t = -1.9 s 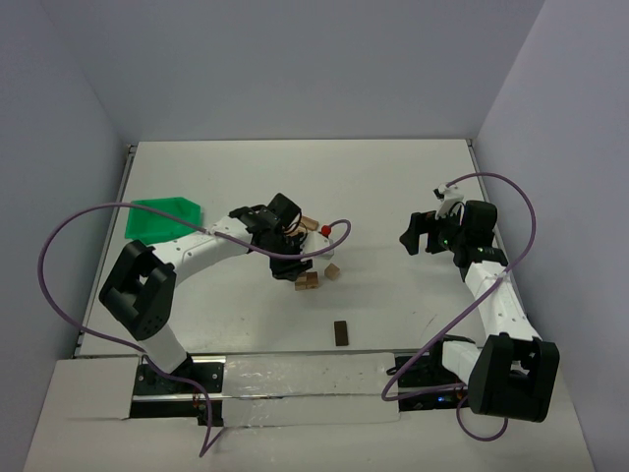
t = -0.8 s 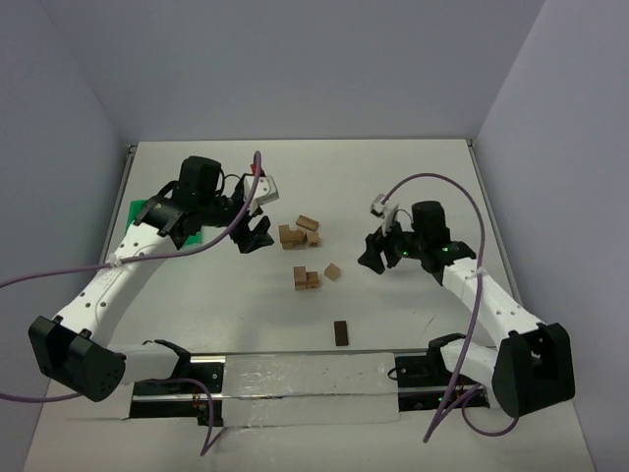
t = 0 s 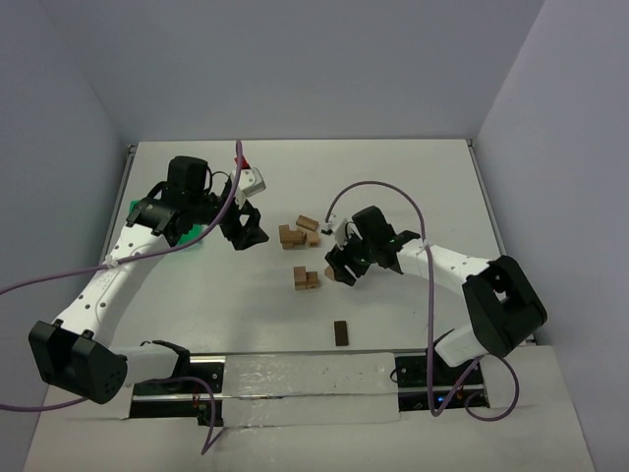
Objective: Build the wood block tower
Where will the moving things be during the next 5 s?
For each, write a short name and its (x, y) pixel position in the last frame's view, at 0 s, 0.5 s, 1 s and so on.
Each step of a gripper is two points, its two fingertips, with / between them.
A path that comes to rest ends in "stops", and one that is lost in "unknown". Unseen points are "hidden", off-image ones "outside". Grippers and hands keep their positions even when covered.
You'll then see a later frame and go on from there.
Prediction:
small wooden cube: (332, 271) (332, 271) hidden (331, 270) (326, 260) (321, 264) (316, 269) (315, 269) stops
right gripper: (334, 278)/(326, 259) (328, 276)/(318, 255) (328, 276)/(316, 258) (331, 274)/(321, 258) (329, 265)/(322, 250) (323, 270)/(314, 254) (319, 274)/(307, 259) (318, 275)/(305, 260) (315, 277)/(302, 261) stops

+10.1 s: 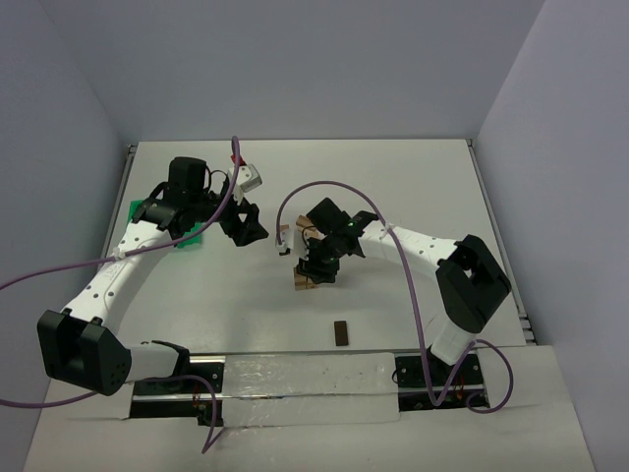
right gripper: (313, 282)/(299, 267) (313, 284)/(298, 269) (313, 280)/(298, 266) (313, 279)/(298, 265) (312, 278)/(297, 264) (312, 276)/(297, 263) (311, 278)/(296, 265) (311, 280)/(296, 267) (311, 281)/(297, 270) (311, 280)/(302, 271) (343, 253)/(345, 240)

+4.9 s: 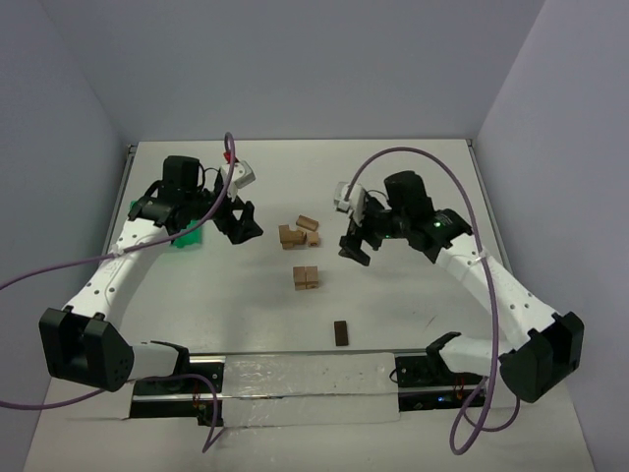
rectangular wooden block: (292, 237) (292, 237) (292, 237) (292, 237) (292, 237) (291, 233) (288, 222) (290, 230) (296, 248) (302, 262) (303, 266)
left gripper: (252, 205)/(261, 232) (263, 206)/(266, 234) (284, 220)/(284, 241) (290, 227)/(288, 246) (292, 224)/(292, 241) (290, 224)/(290, 237) (285, 214)/(288, 227) (286, 221)/(289, 235) (291, 239)/(294, 252) (298, 253)/(300, 266) (300, 257)/(302, 270)
right gripper: (340, 253)/(342, 240) (362, 257)/(364, 240) (364, 255)/(367, 234) stops

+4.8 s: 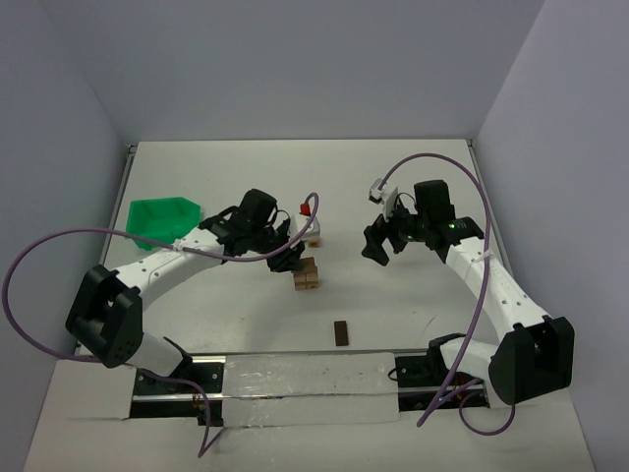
left gripper: (300, 256)/(302, 268) (301, 260)/(302, 272) (302, 262)/(303, 273) (303, 262)/(304, 273) (304, 261)/(305, 272) (304, 261)/(305, 272) (306, 258)/(305, 273) (309, 253)/(304, 272) (293, 227)/(289, 250) (283, 210)/(280, 234) (286, 214)/(283, 239)

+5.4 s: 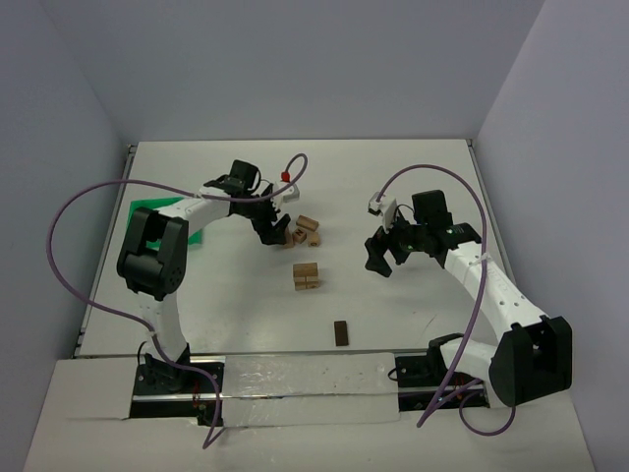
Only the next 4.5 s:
rectangular wooden block: (286, 237) (286, 237) (284, 237) (275, 239) hidden hidden hidden (259, 239) stops
left gripper: (288, 217)/(285, 242) (293, 224)/(287, 246) (293, 224)/(285, 245) (283, 221)/(277, 247) (274, 222)/(270, 249) (274, 221)/(270, 250) (277, 219)/(273, 252) (278, 212)/(266, 241) (262, 216)/(258, 233) (263, 228)/(259, 244)

